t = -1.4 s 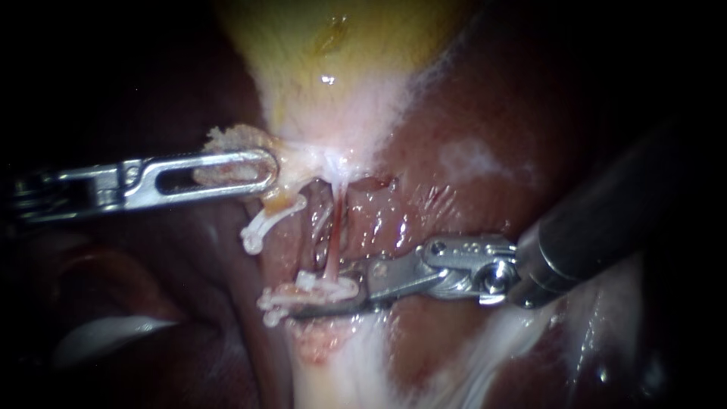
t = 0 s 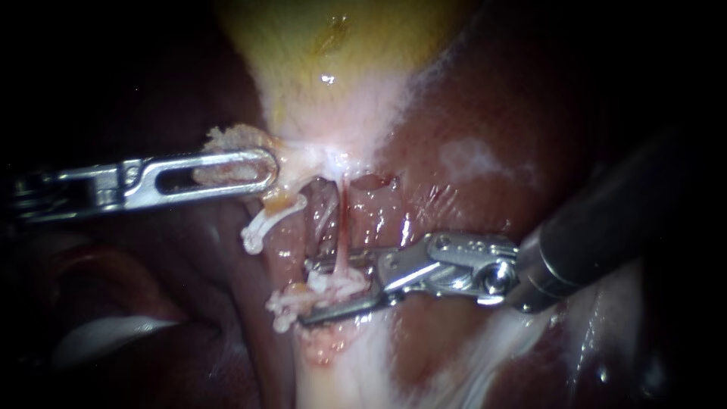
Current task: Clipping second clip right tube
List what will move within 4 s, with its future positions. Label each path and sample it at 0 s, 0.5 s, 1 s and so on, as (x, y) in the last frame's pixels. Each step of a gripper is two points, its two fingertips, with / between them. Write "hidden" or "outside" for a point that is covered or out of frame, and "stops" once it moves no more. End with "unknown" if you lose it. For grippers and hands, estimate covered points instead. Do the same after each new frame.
right gripper: (307, 265)/(302, 322) (308, 262)/(308, 317) (310, 259)/(314, 313) (307, 255)/(312, 306) (304, 254)/(311, 303) (301, 257)/(308, 303) (299, 262)/(304, 302) (300, 267)/(304, 291) (301, 270)/(304, 282)

